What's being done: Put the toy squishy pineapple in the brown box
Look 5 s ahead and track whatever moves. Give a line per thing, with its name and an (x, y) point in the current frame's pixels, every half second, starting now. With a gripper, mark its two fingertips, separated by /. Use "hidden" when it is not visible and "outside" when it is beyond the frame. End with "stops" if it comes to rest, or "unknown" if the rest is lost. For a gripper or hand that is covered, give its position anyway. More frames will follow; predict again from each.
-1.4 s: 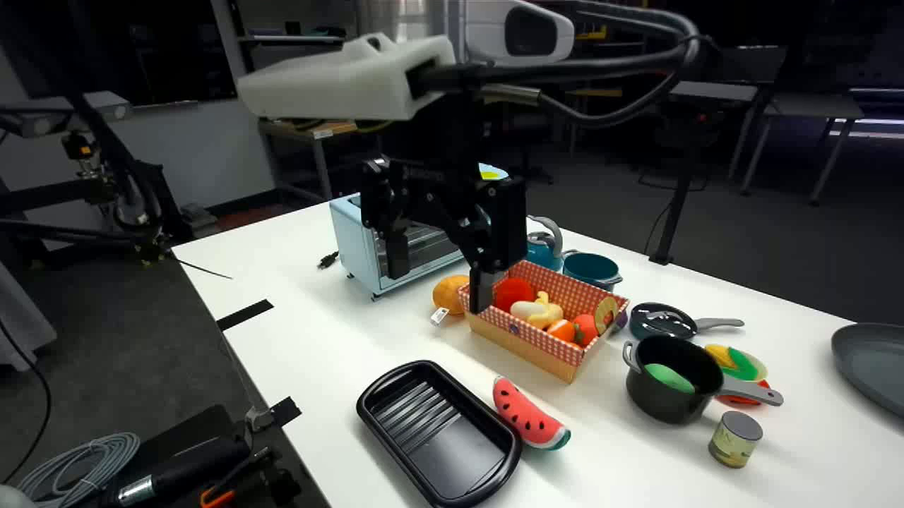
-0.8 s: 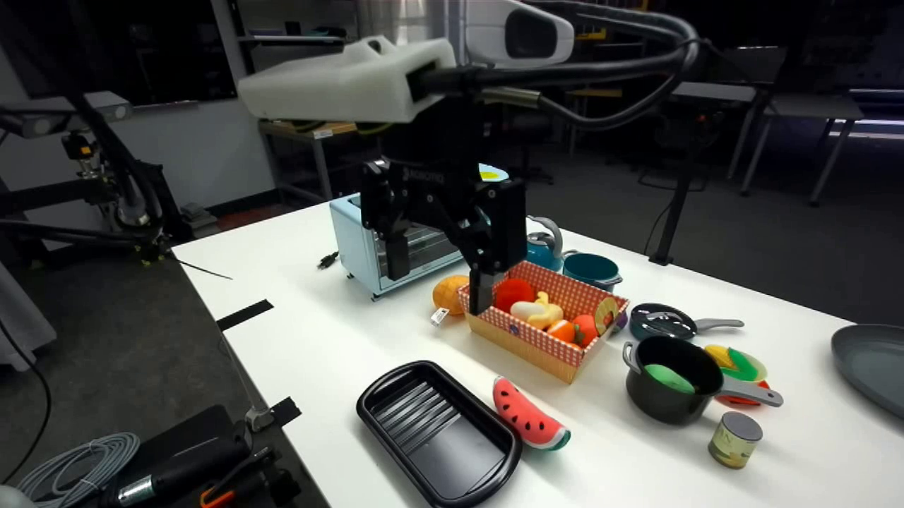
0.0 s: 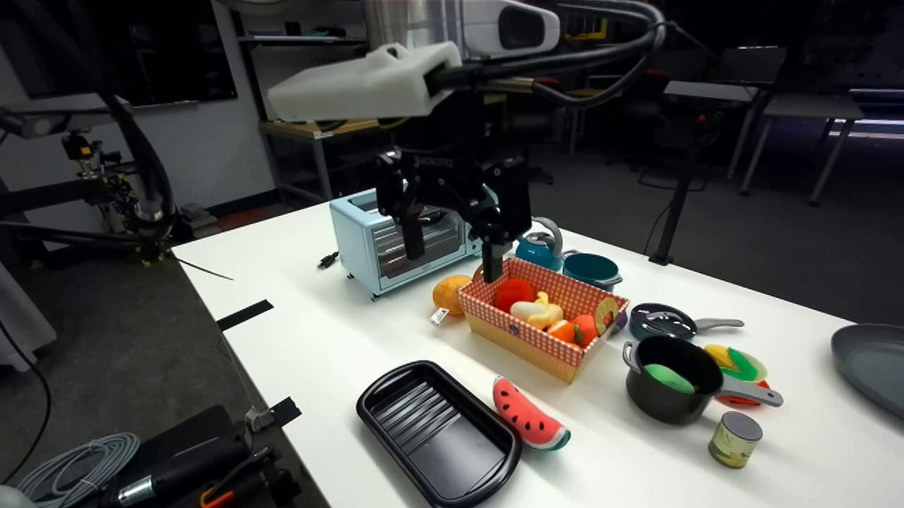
plush toy pineapple: (460, 294) (460, 294) (460, 294) (460, 294) (460, 294) (460, 294) (460, 294) (459, 296) (459, 296) (461, 296) (472, 257)
gripper: (494, 279)/(422, 260) (482, 249)/(429, 233) (478, 263)/(434, 245) (479, 264)/(435, 247) (482, 258)/(442, 241) (476, 260)/(443, 242) (469, 274)/(441, 254) (462, 287)/(435, 268) (461, 291)/(441, 281) (459, 287)/(456, 286) (467, 254)/(466, 254)

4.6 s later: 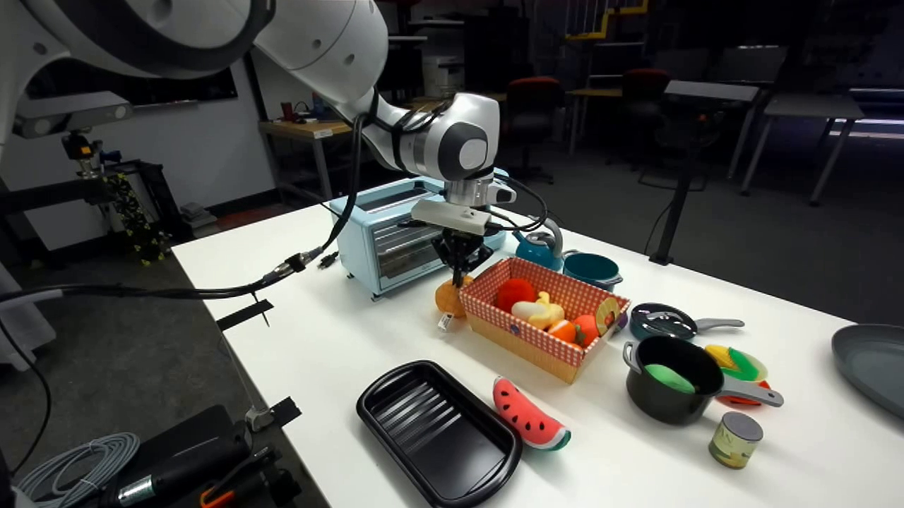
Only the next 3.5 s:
plush toy pineapple: (462, 296) (475, 247) (519, 221) (559, 236) (549, 276) (545, 283) stops
gripper: (459, 284)/(458, 284) (469, 241)/(468, 241) (505, 198)/(504, 198) (557, 224)/(556, 224) (547, 264)/(535, 260) (541, 297)/(508, 280) (519, 325)/(493, 295) (505, 375)/(493, 337)

